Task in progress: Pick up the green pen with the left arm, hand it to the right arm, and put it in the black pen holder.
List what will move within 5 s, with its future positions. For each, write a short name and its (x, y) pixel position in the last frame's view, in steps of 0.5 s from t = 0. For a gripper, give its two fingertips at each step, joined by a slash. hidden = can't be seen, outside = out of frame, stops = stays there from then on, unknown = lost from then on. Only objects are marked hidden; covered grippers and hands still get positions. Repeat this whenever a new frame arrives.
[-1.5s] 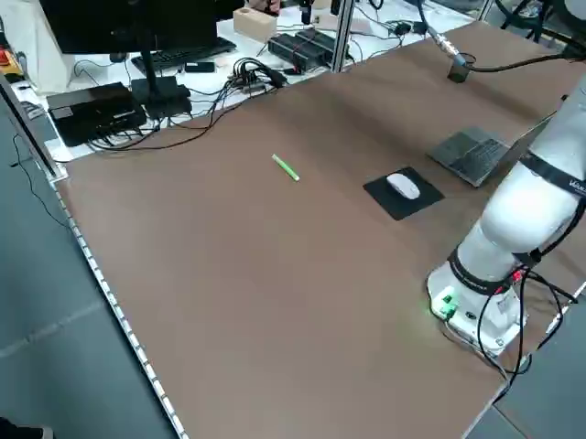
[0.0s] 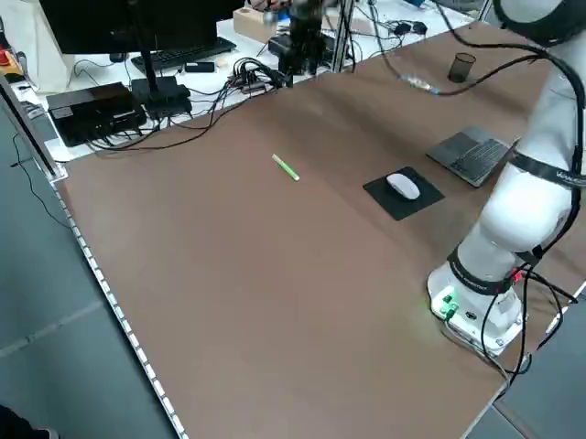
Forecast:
green pen: (286, 167) (286, 167) (286, 167) (286, 162) (286, 153) (287, 144) (295, 91) (319, 65) (346, 45) (391, 34) (436, 24)
left gripper: (288, 86)/(312, 74) (286, 124)/(308, 111) (283, 161)/(303, 148) (285, 171)/(300, 160) (289, 162)/(299, 155) (293, 153)/(298, 150) (301, 99)/(306, 97) (323, 71)/(328, 68) (349, 49)/(353, 47) (392, 38)/(396, 36) (435, 27)/(439, 25)

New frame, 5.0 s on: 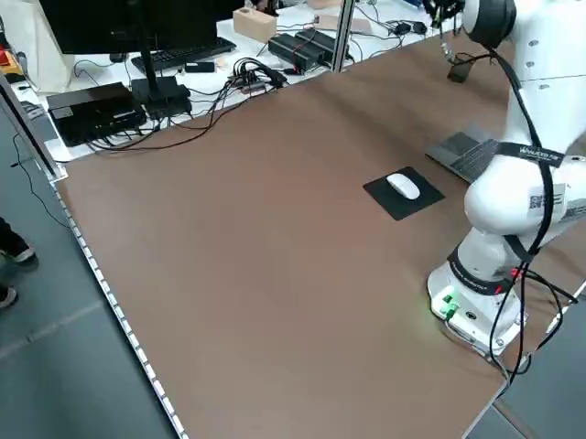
green pen: (436, 24) (443, 21) (450, 18) (452, 16) (447, 15) (445, 13) (448, 12) (451, 11) hidden hidden hidden
left gripper: (435, 27)/(439, 25) (443, 23)/(447, 21) (450, 19)/(455, 18) (453, 17)/(458, 15) (448, 17)/(453, 15) (446, 16)/(451, 14) (449, 15)/(453, 13) (451, 14)/(456, 12) outside outside outside

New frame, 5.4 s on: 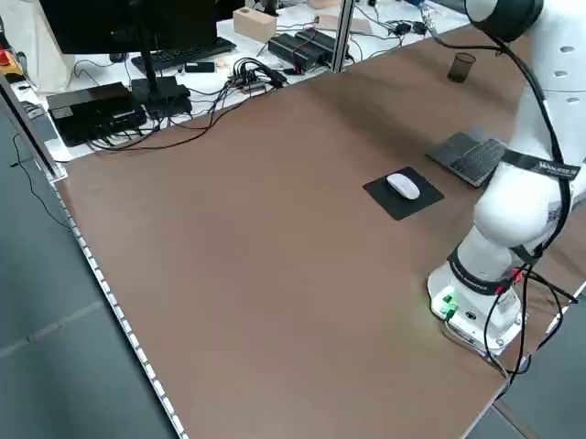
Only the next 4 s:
green pen: hidden hidden (467, 39) (467, 48) (466, 56) (464, 60) (462, 64) stops
left gripper: outside outside (311, 16)/(342, 8) (313, 22)/(344, 14) (315, 26)/(345, 18) stops

